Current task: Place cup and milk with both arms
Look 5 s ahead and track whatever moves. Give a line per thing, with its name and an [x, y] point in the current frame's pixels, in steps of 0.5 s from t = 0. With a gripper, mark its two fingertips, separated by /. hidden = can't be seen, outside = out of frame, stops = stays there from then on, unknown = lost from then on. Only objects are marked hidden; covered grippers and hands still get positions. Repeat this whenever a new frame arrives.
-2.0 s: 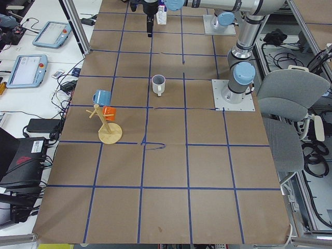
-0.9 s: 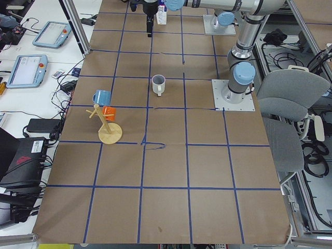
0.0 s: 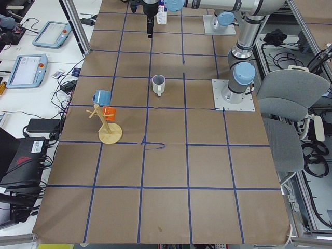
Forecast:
white mug: [159, 85] [159, 85] [159, 85] [159, 85] [159, 85] [159, 82] [159, 72] [159, 63] [157, 55] [154, 51] [150, 47]
robot's left gripper: [151, 39]/[151, 28] [151, 39]/[151, 28] [152, 41]/[153, 30] [157, 57]/[157, 47] [161, 74]/[162, 64] [161, 80]/[162, 72] [160, 77]/[160, 77] [158, 62]/[158, 62] [159, 45]/[159, 45] [152, 39]/[152, 38] [151, 42]/[151, 40]
robot's right gripper: outside outside outside outside outside [161, 3]/outside [161, 5]/outside [161, 5]/[161, 1] [161, 5]/[161, 2] [160, 3]/[160, 0] [158, 3]/[159, 1]

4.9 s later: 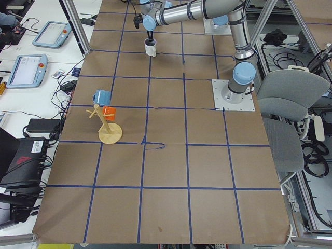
blue and white milk carton: hidden [155, 16] [153, 20] [149, 28] [146, 33] stops
robot's left gripper: [151, 42]/[151, 41] [147, 42]/[146, 35] [149, 39]/[147, 29] [160, 39]/[159, 28] [152, 42]/[152, 31] [153, 42]/[153, 31] [154, 44]/[155, 34] stops
robot's right gripper: [158, 3]/[159, 0] [157, 5]/[157, 3] [154, 12]/[154, 10] [149, 22]/[150, 20] [149, 28]/[149, 25] [149, 28]/[149, 26] [149, 28]/[149, 26] [152, 29]/[152, 27] [151, 29]/[152, 27] [150, 25]/[151, 19] [156, 8]/[155, 1]

